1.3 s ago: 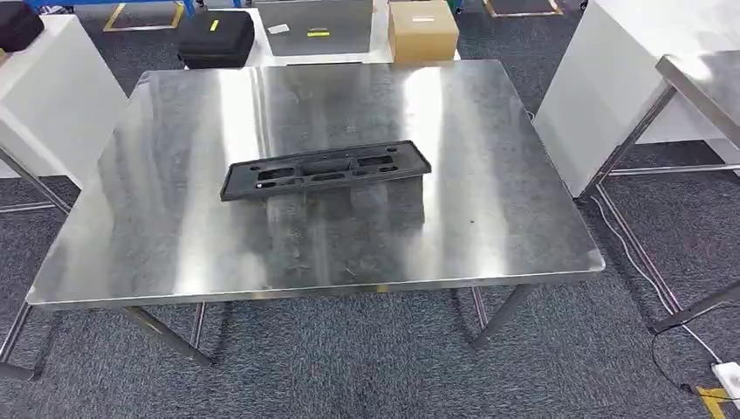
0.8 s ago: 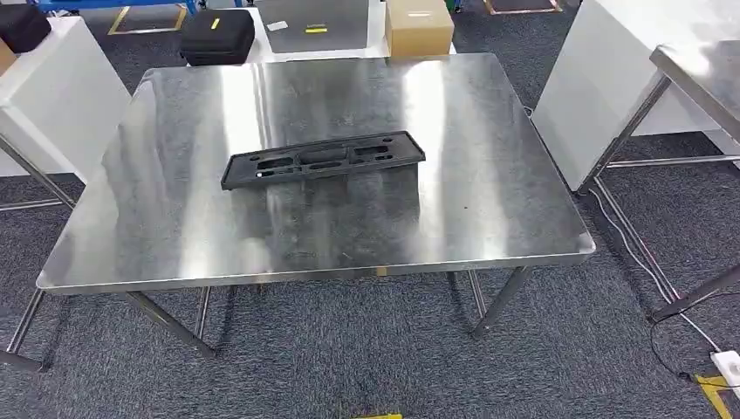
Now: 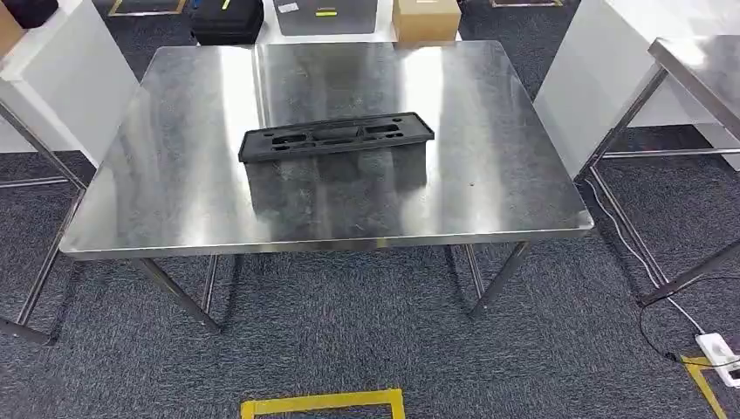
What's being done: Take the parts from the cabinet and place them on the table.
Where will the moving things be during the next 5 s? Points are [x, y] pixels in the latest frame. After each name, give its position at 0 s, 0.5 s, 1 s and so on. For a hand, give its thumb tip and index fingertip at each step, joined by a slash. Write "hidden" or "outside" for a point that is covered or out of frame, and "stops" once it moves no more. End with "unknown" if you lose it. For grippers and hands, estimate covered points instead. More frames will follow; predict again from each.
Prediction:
black plastic license plate holder: [336, 137] [323, 123] [310, 110] [297, 96] [308, 94] [295, 91] [299, 90] [249, 87] [37, 79] hidden hidden
human hand on the right: outside outside outside outside outside outside outside [184, 80]/[213, 77] [58, 3]/[66, 10] outside outside

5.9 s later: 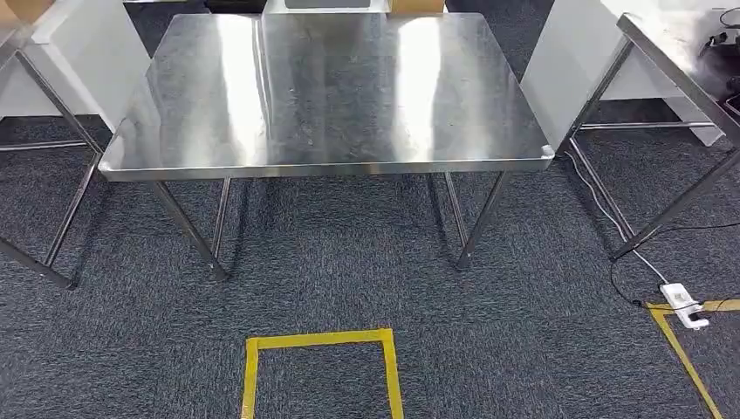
human hand on the right: outside outside outside outside outside outside outside [61, 135]/[65, 148] [132, 29]/[140, 36] outside outside

